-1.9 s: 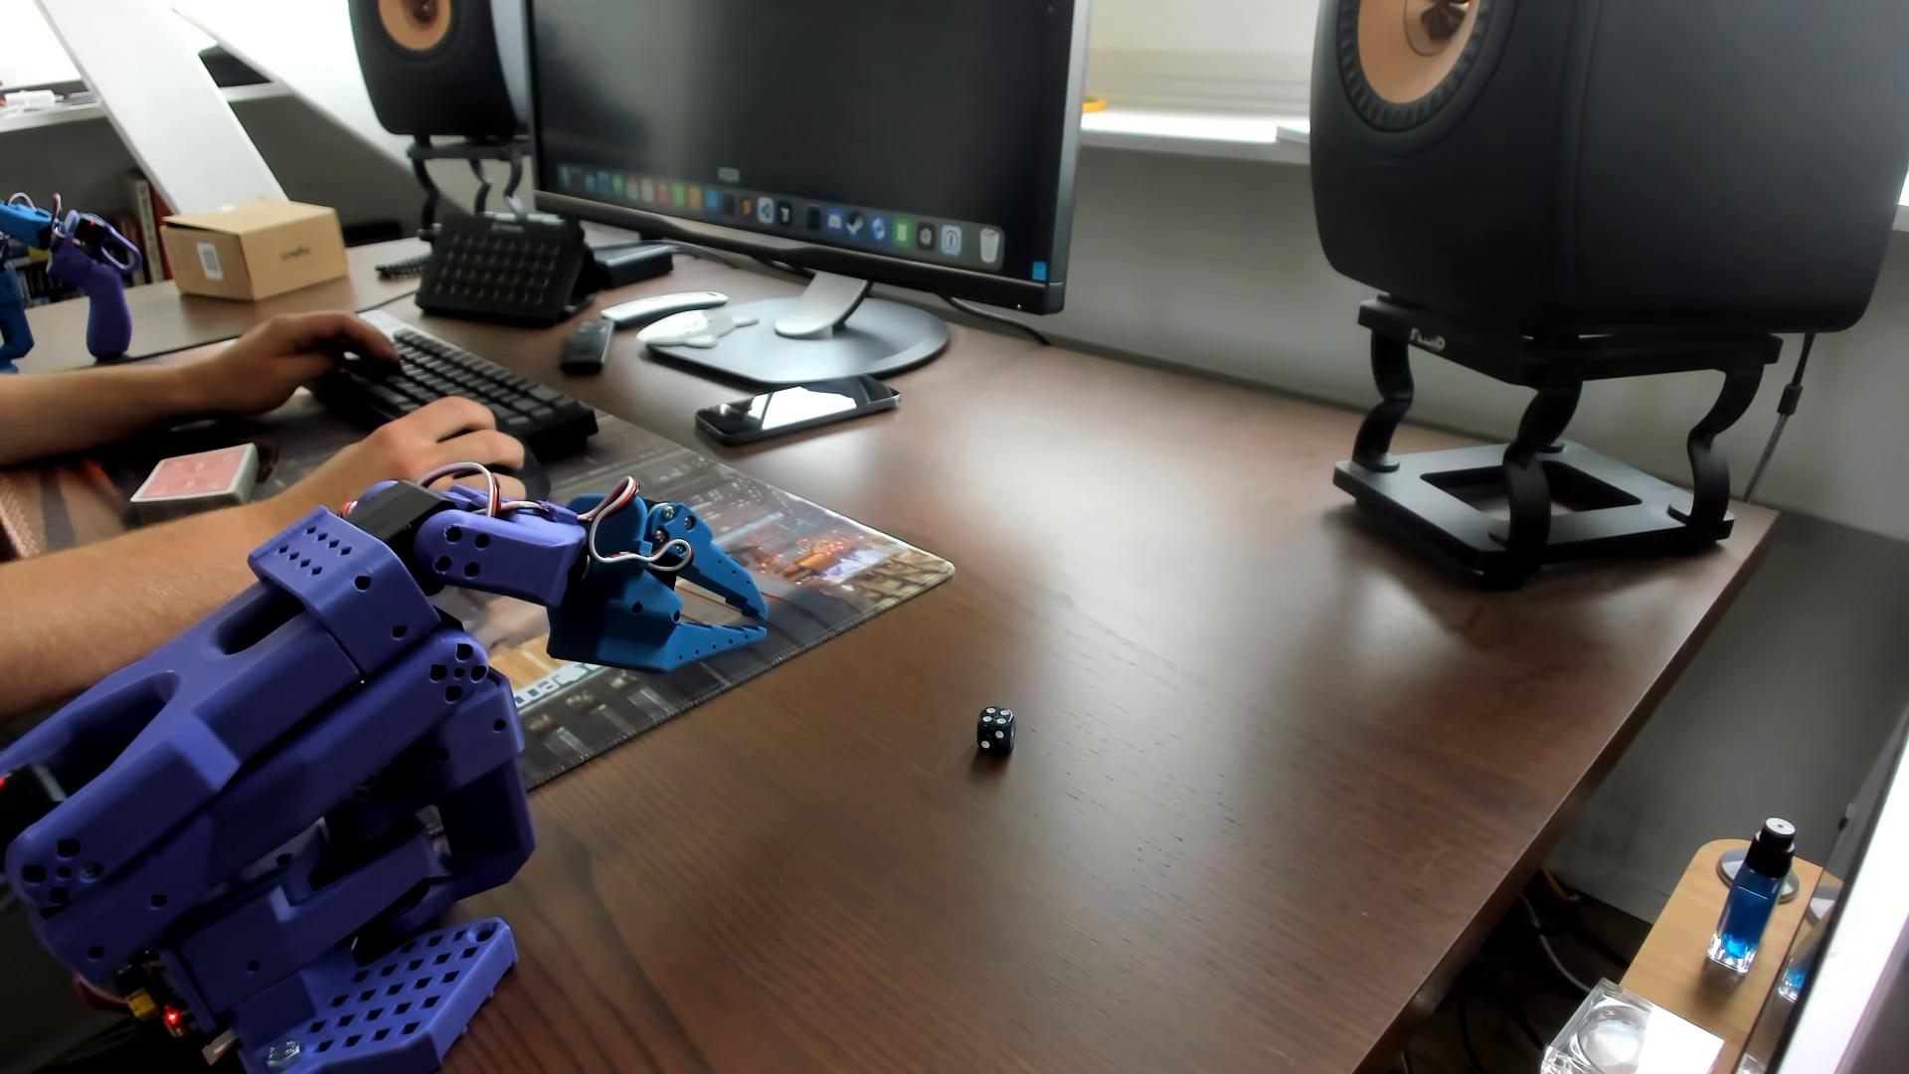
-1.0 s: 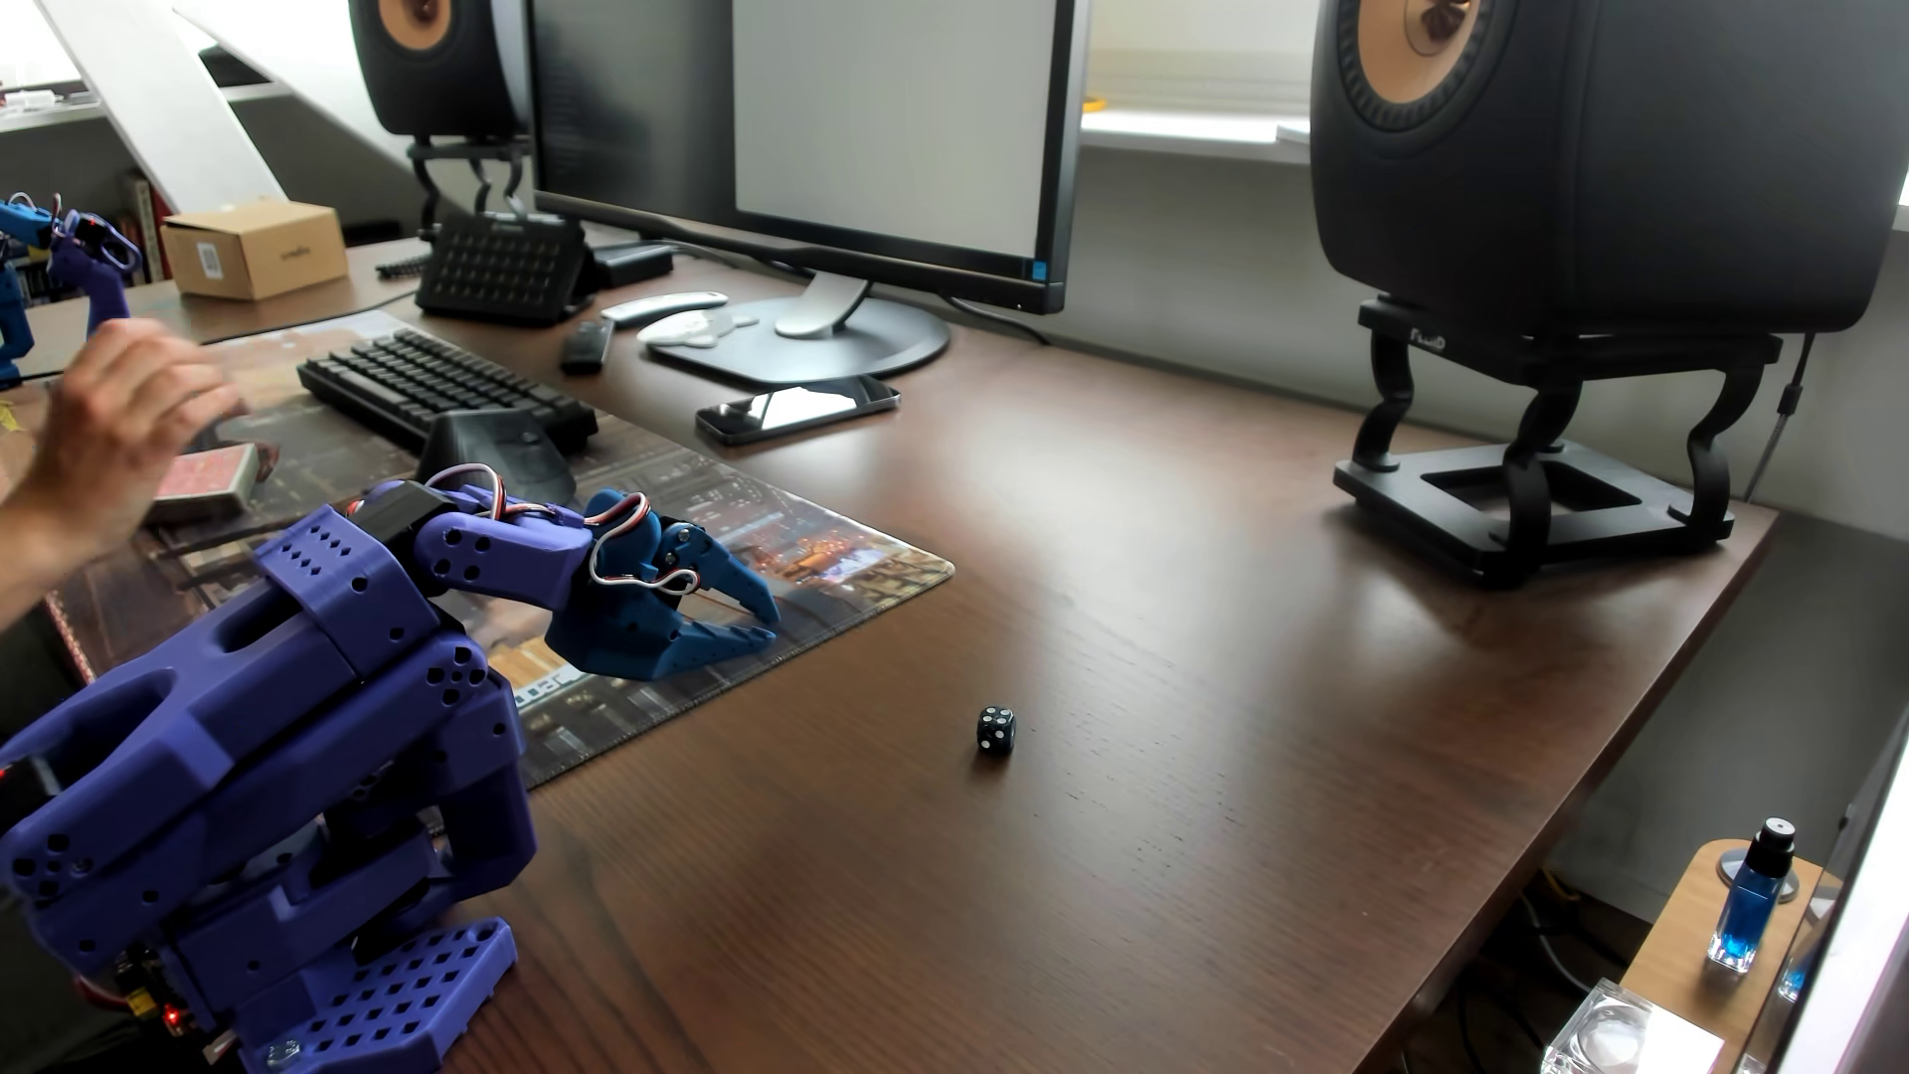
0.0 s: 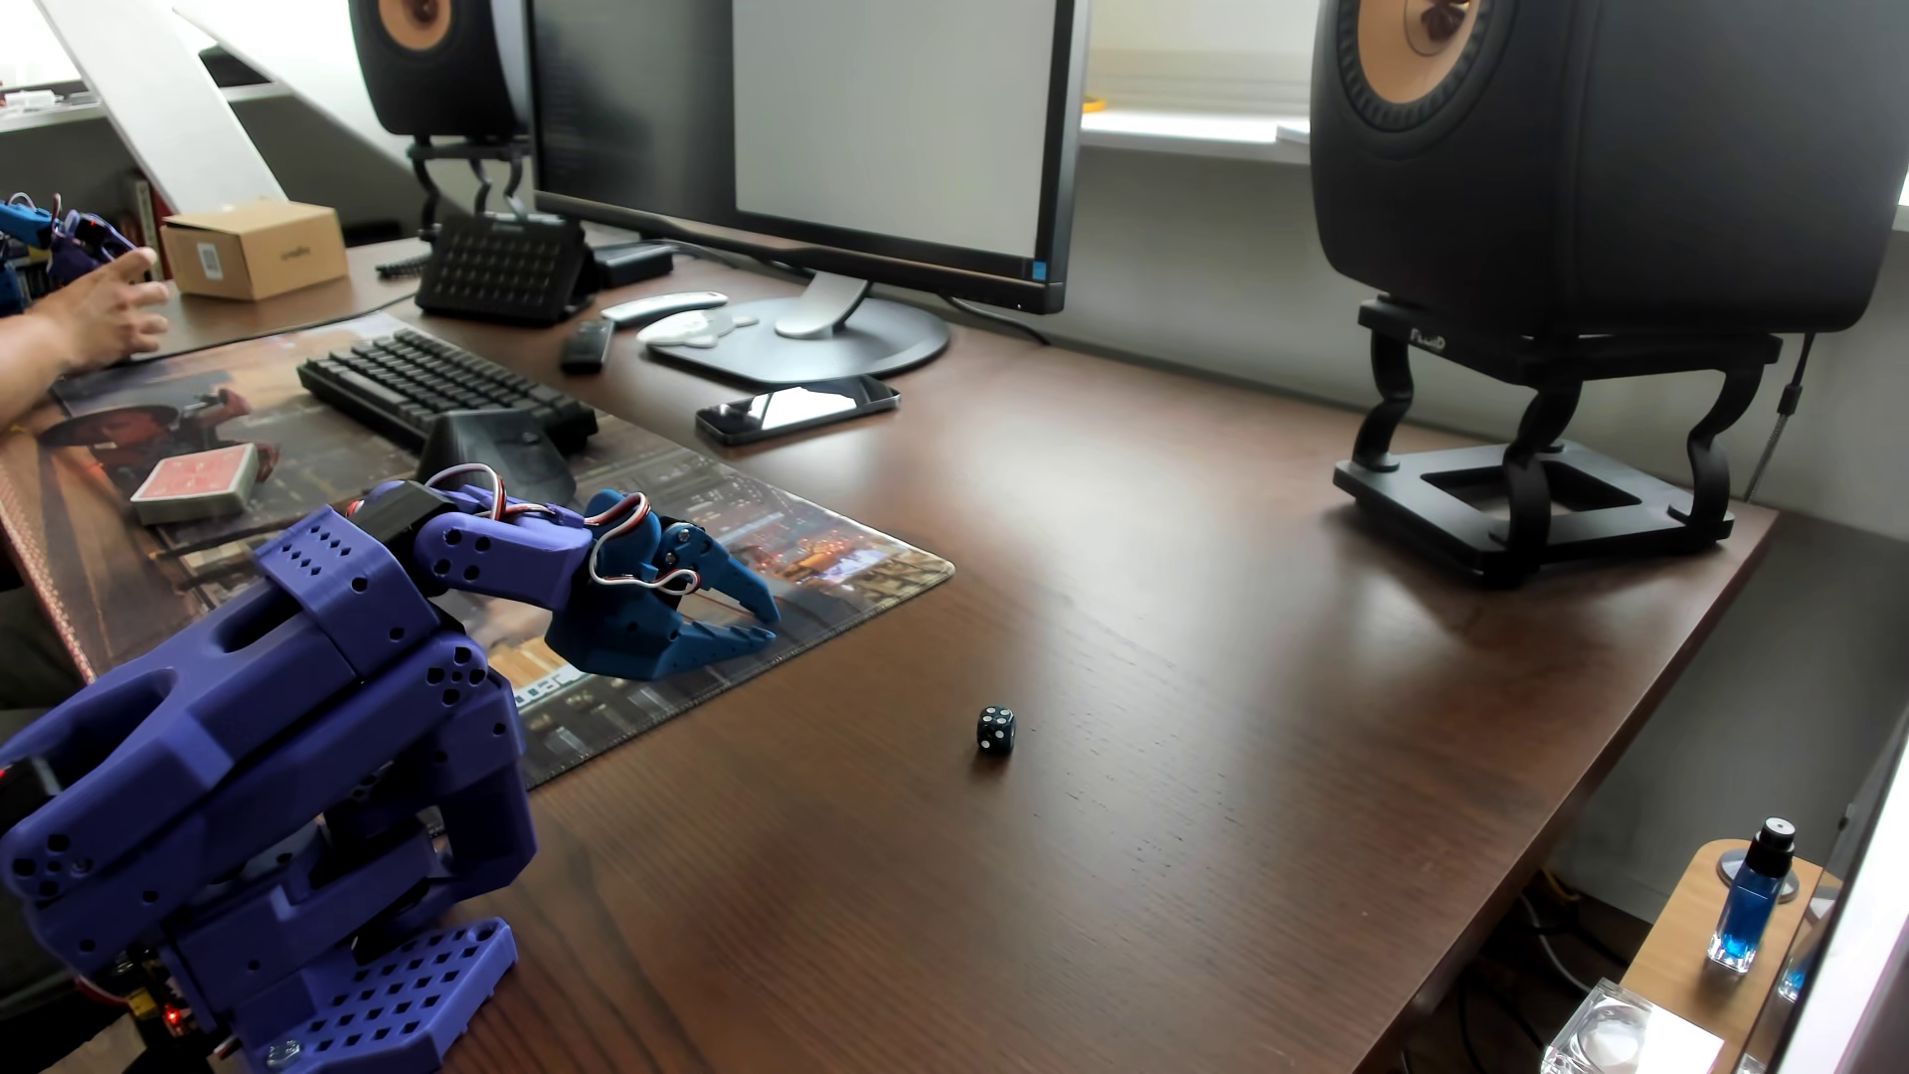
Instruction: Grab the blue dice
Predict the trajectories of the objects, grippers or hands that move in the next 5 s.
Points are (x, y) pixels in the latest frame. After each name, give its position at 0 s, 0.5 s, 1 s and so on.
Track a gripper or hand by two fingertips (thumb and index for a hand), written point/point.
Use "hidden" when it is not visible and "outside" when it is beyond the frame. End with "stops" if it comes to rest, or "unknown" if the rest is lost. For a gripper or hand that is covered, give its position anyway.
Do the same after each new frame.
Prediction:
blue robot gripper: (770, 638)/(775, 624) (762, 635)/(768, 621) (755, 632)/(761, 618) (774, 609)/(775, 591) (769, 493)/(778, 473) (920, 567)/(932, 548) (1016, 677)/(1030, 659) (1015, 725)/(1034, 704) (992, 740)/(1016, 715) (969, 755)/(999, 725) (973, 762)/(998, 734)
hand on the right: (95, 283)/(149, 257) (91, 283)/(139, 257) (86, 283)/(128, 257) (69, 233)/(109, 201) (120, 154)/(171, 145) (188, 187)/(242, 188) (213, 230)/(267, 236) (212, 244)/(265, 254) stops

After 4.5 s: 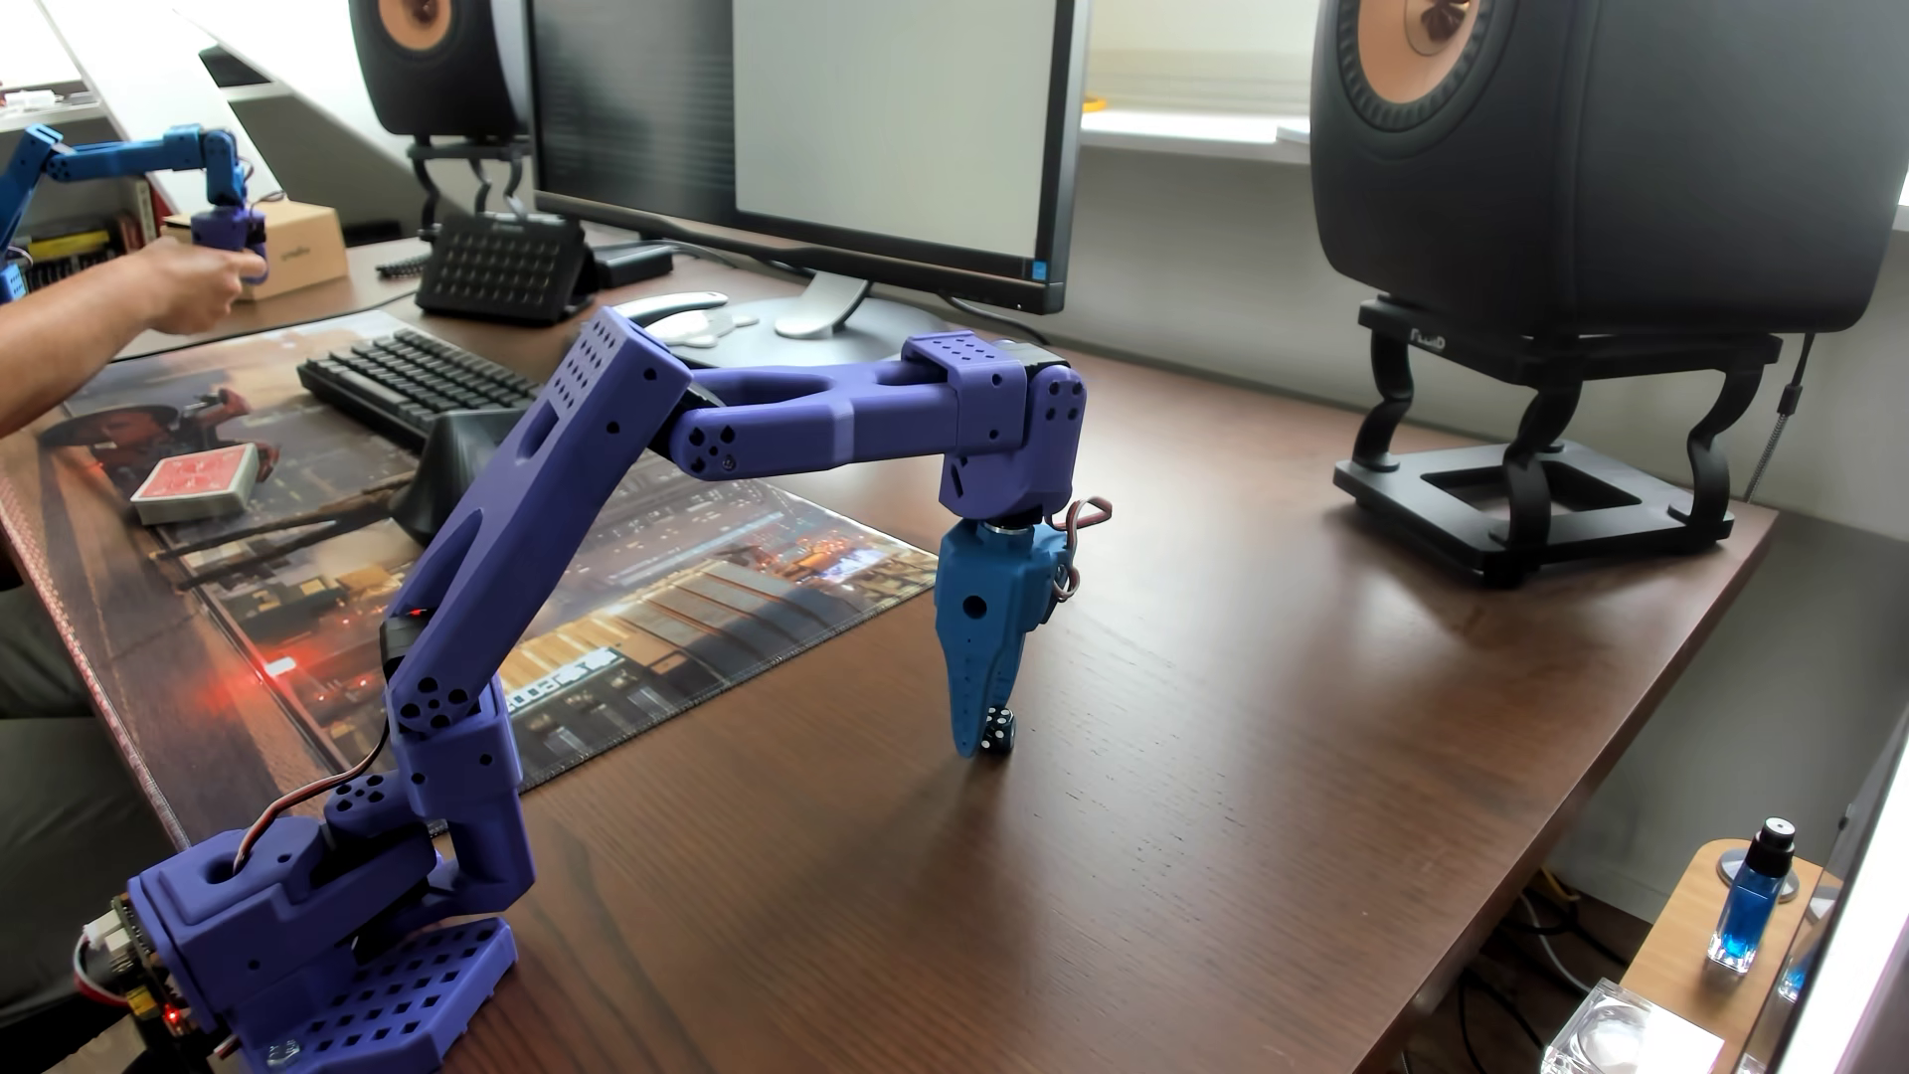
dark blue dice: (996, 731) (993, 740) (989, 748) (1001, 728) (1022, 506) (966, 187) (795, 134) (632, 200) (796, 504) (841, 433) (937, 525)
blue robot gripper: (969, 755)/(999, 725) (973, 762)/(998, 734) (977, 770)/(997, 742) (993, 747)/(1011, 720) (1013, 525)/(1031, 491) (952, 210)/(969, 164) (780, 161)/(798, 112) (620, 230)/(635, 179) (787, 525)/(805, 483) (829, 453)/(850, 412) (922, 549)/(949, 501)
hand on the right: (212, 254)/(262, 265) (214, 257)/(265, 269) (217, 261)/(267, 273) (212, 218)/(264, 224) (159, 121)/(209, 107) (74, 56)/(115, 26) (35, 90)/(67, 70) outside (81, 185)/(125, 155) (83, 173)/(128, 143) (99, 209)/(143, 179)

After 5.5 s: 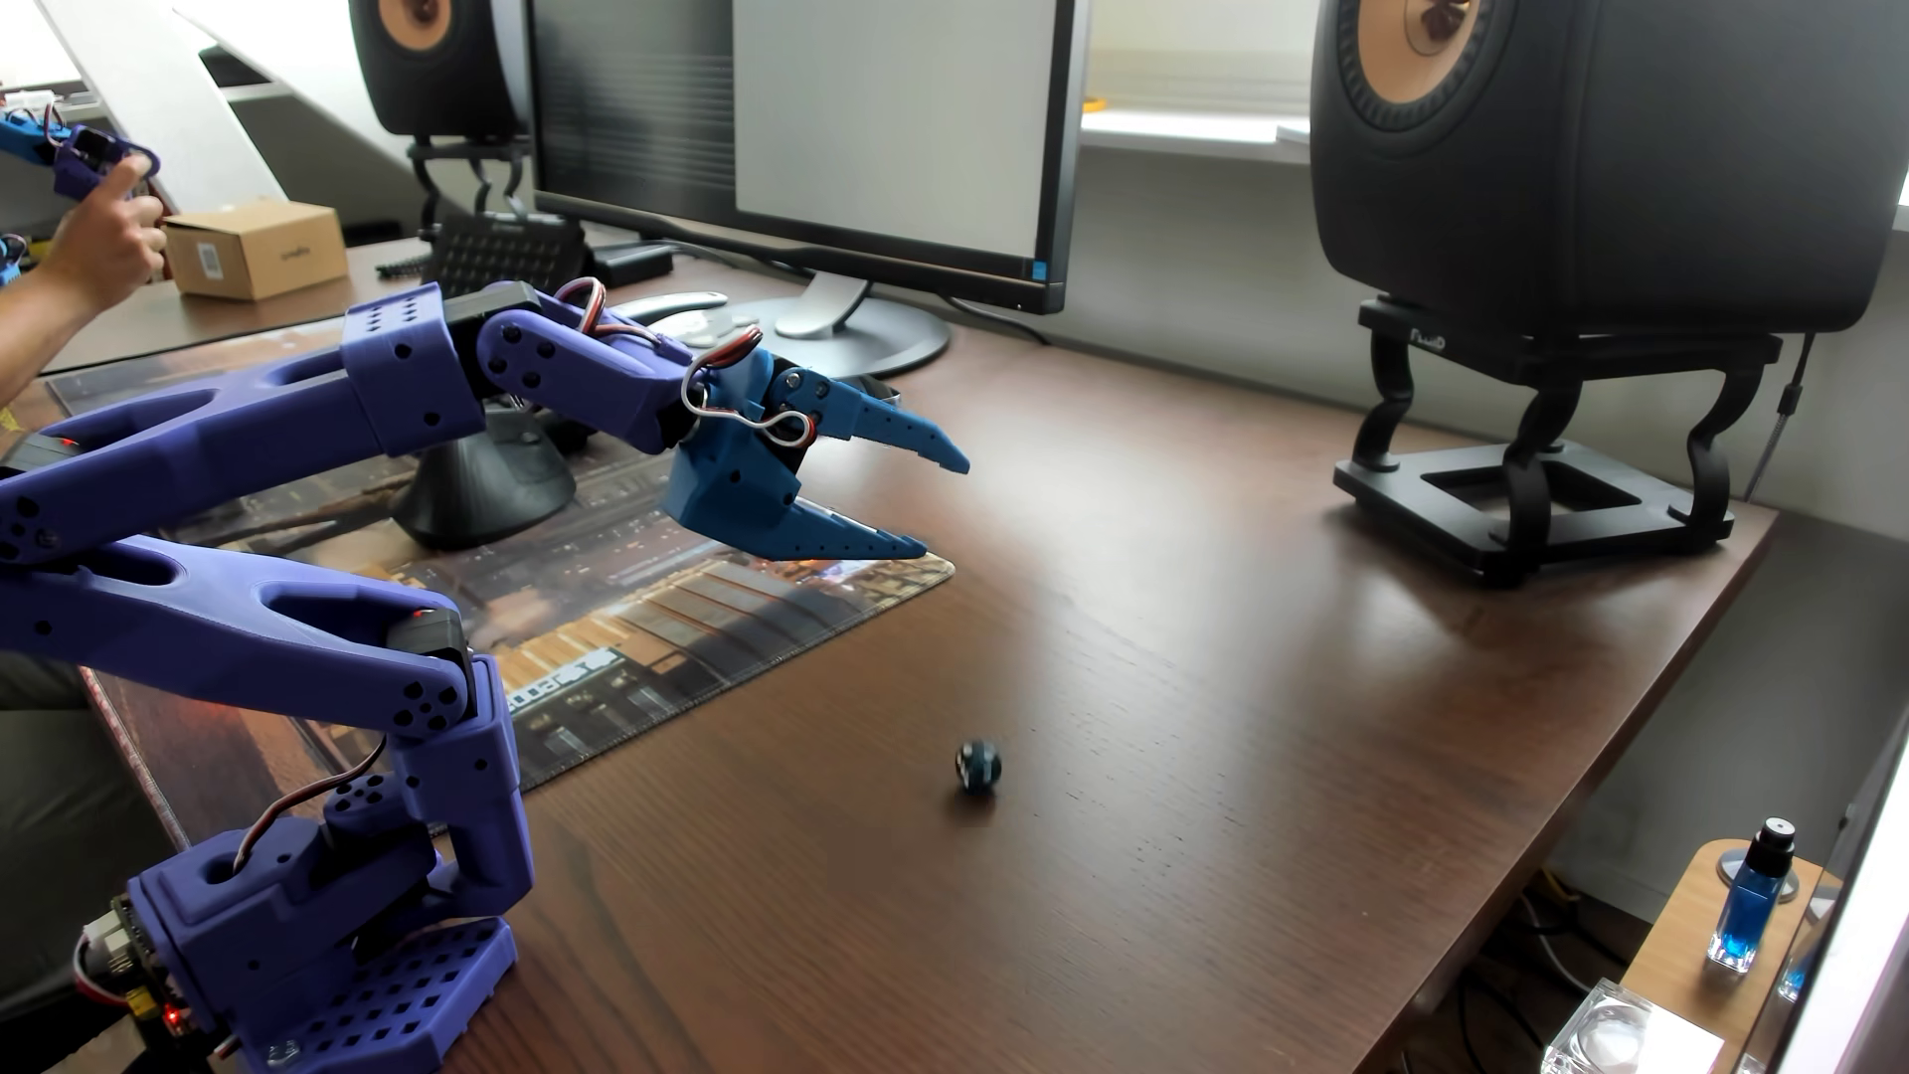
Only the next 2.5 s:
dark blue dice: (978, 767) (1025, 645) (1044, 597) stops
blue robot gripper: (925, 549)/(969, 468) (921, 515)/(961, 422) (865, 414)/(888, 313) (763, 427)/(773, 327) (717, 603)/(730, 541) (716, 689)/(727, 661)
hand on the right: (95, 194)/(143, 161) (91, 192)/(137, 157) (75, 155)/(115, 118) (58, 189)/(96, 152) (61, 264)/(103, 236) (130, 280)/(173, 264)

